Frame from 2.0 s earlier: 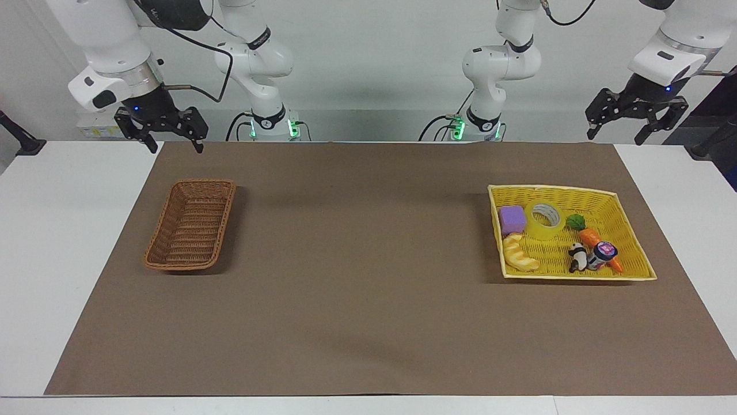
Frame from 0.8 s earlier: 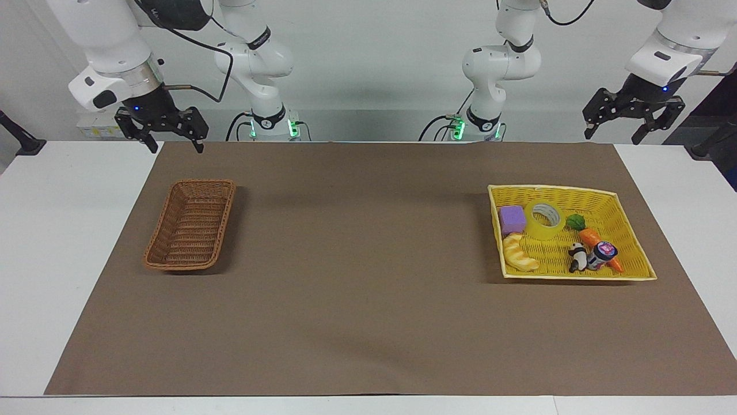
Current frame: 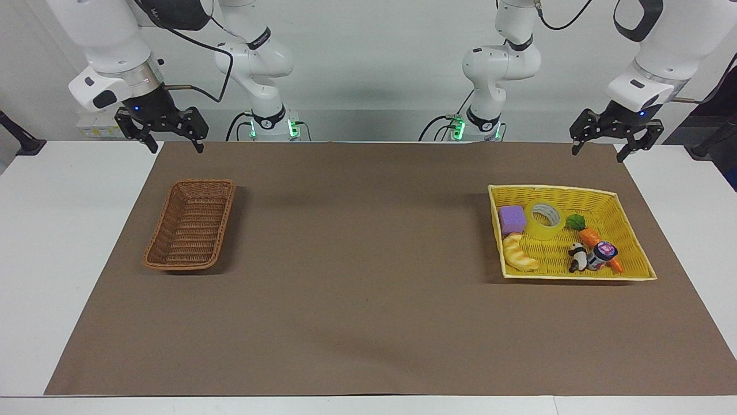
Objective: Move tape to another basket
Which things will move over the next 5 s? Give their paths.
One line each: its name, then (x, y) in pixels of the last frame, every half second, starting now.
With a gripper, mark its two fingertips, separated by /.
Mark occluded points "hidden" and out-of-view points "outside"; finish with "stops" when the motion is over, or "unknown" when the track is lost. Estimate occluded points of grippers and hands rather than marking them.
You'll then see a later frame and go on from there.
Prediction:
yellow tape roll: (544, 220) (544, 220) (544, 220) (544, 220) (544, 220) (545, 221) (548, 218) (518, 205) (451, 204) (406, 204) (377, 204)
robot's left gripper: (576, 153)/(618, 160) (569, 177)/(608, 186) (568, 194)/(604, 204) (564, 217)/(597, 229) (551, 222)/(577, 236) (553, 227)/(563, 233) (559, 228)/(566, 232) (534, 212)/(541, 216) (461, 209)/(468, 211) (413, 210)/(420, 211) (389, 206)/(396, 206)
robot's right gripper: (157, 150)/(199, 150) (157, 150)/(199, 150) (157, 150)/(199, 150) (159, 150)/(201, 149) (162, 150)/(205, 149) (180, 152)/(220, 147) (201, 149)/(239, 141) (231, 154)/(268, 143) (271, 166)/(304, 153) (310, 182)/(339, 169) (325, 192)/(350, 181)

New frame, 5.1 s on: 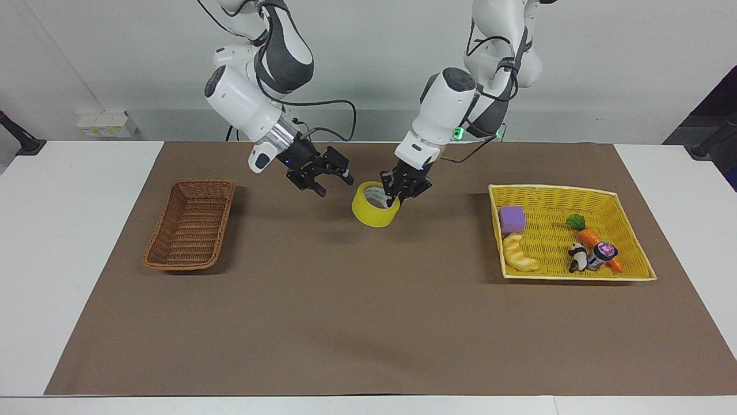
yellow tape roll: (375, 204) (361, 201) (356, 201) (355, 201) (353, 213) (352, 219) (347, 218) (313, 212) (251, 204) (209, 201) (195, 202)
robot's left gripper: (388, 206)/(395, 207) (373, 201)/(380, 202) (368, 202)/(375, 203) (367, 203)/(374, 204) (362, 201)/(378, 203) (360, 200)/(382, 204) (399, 209)/(429, 213) (478, 212)/(515, 215) (544, 182)/(585, 187) (585, 138)/(631, 143) (592, 131)/(636, 136)
robot's right gripper: (325, 194)/(351, 183) (331, 207)/(357, 198) (340, 212)/(361, 205) (340, 212)/(360, 206) (343, 214)/(359, 210) (345, 215)/(359, 212) (343, 216)/(357, 213) (304, 207)/(320, 204) (244, 198)/(263, 197) (196, 196)/(213, 198) (183, 200)/(197, 202)

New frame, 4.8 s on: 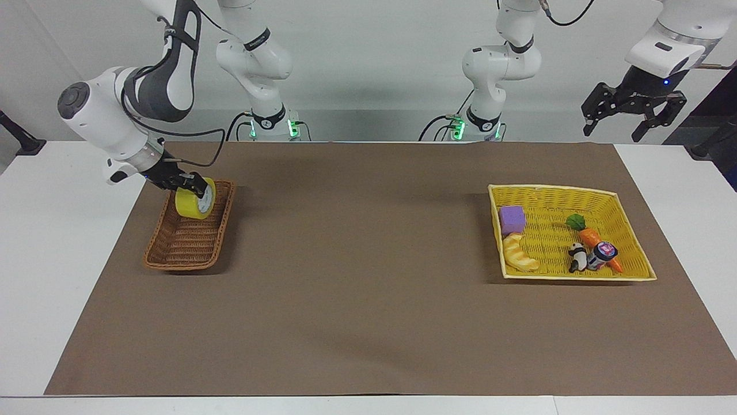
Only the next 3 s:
robot's right gripper: (188, 195)/(203, 197) (187, 203)/(201, 205) (159, 205)/(189, 207) (150, 201)/(191, 201) (169, 179)/(212, 179) (169, 158)/(213, 157) (169, 158)/(213, 157)

